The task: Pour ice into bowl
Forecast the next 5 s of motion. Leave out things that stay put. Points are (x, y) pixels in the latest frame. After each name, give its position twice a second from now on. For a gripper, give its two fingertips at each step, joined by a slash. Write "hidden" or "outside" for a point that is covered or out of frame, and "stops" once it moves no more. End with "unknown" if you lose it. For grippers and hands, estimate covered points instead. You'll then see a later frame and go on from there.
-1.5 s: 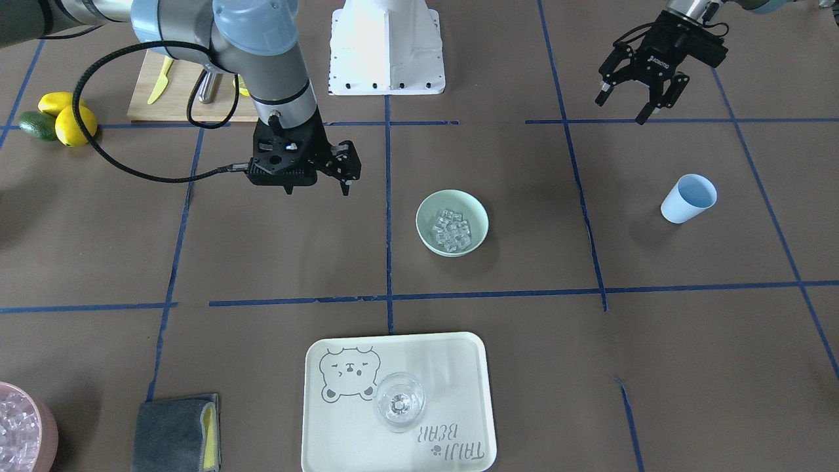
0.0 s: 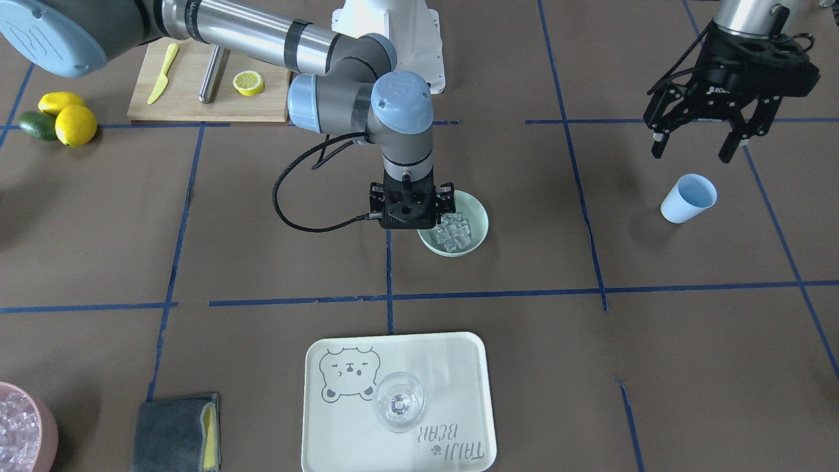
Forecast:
green bowl with ice: (452, 223) (454, 219) (446, 208) (390, 194) (230, 219) (71, 243) (56, 237) (61, 229) (68, 221) stops
robot's left gripper: (722, 160)/(659, 156) (782, 166)/(712, 160) outside/(814, 182) outside outside outside stops
robot's right gripper: (436, 221)/(392, 220) (425, 223)/(408, 225) (422, 218)/(419, 219) (357, 196)/(355, 196) (171, 234)/(168, 235) (37, 248)/(34, 249) (29, 243)/(27, 243) (30, 225)/(27, 225) (39, 220)/(36, 220) (53, 217)/(39, 218) (40, 221)/outside

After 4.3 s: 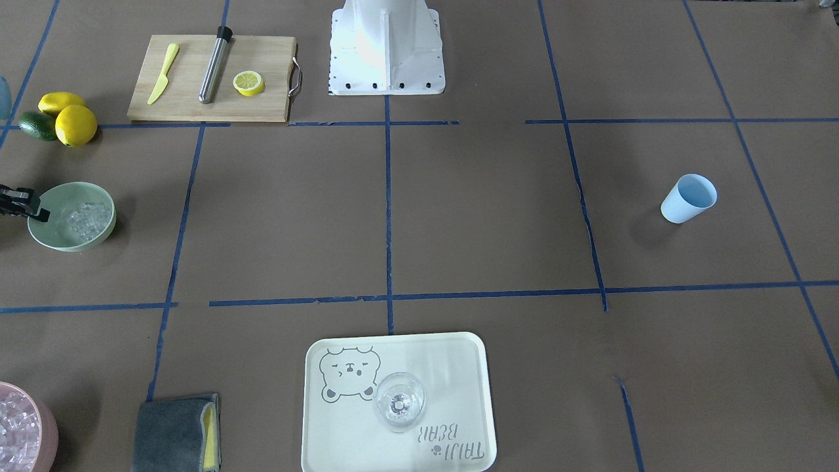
robot's right gripper: (47, 217)/(42, 218) (53, 218)/(23, 221) outside outside outside outside outside outside outside stops

